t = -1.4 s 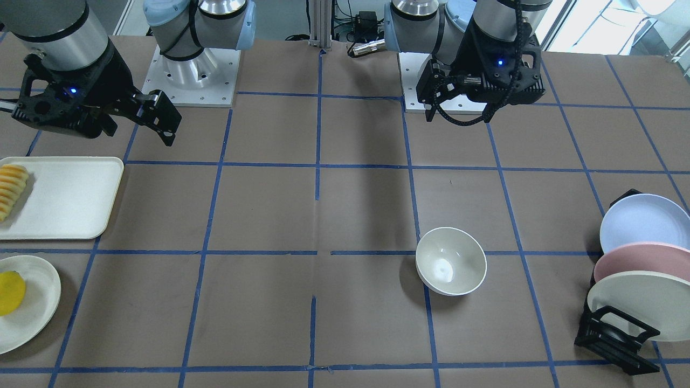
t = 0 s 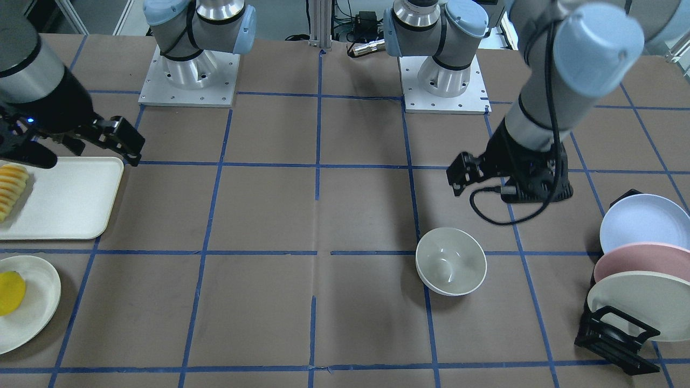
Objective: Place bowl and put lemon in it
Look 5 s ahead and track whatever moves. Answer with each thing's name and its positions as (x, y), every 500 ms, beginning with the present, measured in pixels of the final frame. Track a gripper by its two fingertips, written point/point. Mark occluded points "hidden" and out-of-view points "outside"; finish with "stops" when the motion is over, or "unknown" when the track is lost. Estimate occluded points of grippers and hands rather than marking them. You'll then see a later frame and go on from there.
white bowl: (451, 261) (451, 261) (451, 261) (451, 261) (450, 261) (448, 261) (442, 262) (382, 253) (333, 246) (324, 246) (316, 246)
yellow lemon: (9, 292) (9, 292) (9, 292) (9, 292) (9, 292) (9, 292) (7, 291) (3, 276) (19, 264) (85, 262) (150, 260)
robot's left gripper: (505, 199)/(458, 201) (494, 247)/(454, 250) (492, 255)/(454, 258) (491, 257)/(456, 260) (478, 262)/(468, 262) (473, 262)/(473, 262) (468, 263)/(468, 263) (396, 251)/(396, 251) (345, 242)/(345, 242) (342, 244)/(342, 244) (349, 244)/(343, 245)
robot's right gripper: (128, 167)/(76, 157) (31, 227)/outside (2, 273)/outside (10, 287)/outside (21, 292)/outside (25, 295)/outside (18, 294)/outside (10, 278)/outside (28, 263)/outside (73, 264)/(39, 256) (170, 259)/(136, 254)

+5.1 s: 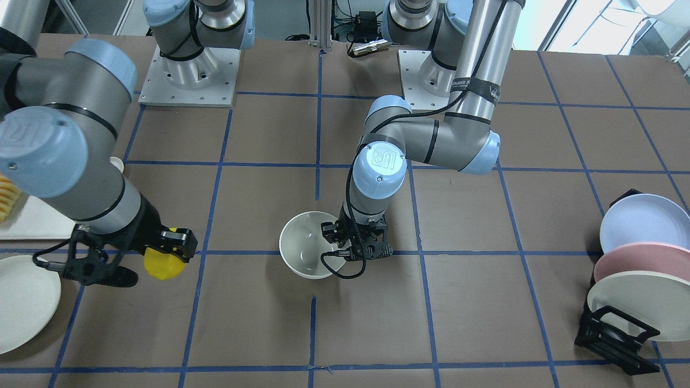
yellow lemon: (164, 260) (225, 252) (283, 245) (299, 245) (308, 247) (312, 247) stops
robot's left gripper: (354, 243)/(342, 245) (370, 224)/(329, 228) (390, 160)/(340, 161) (424, 142)/(372, 142) (492, 137)/(440, 137) (494, 134)/(443, 134) (498, 139)/(446, 138) stops
robot's right gripper: (188, 257)/(154, 252) (262, 245)/(229, 240) (297, 241)/(265, 238) (311, 241)/(280, 239) (322, 241)/(292, 239) (325, 241)/(296, 239) (325, 242)/(297, 240) (327, 243)/(298, 241) (330, 242)/(292, 239) (309, 232)/(266, 228) (211, 195)/(160, 188)

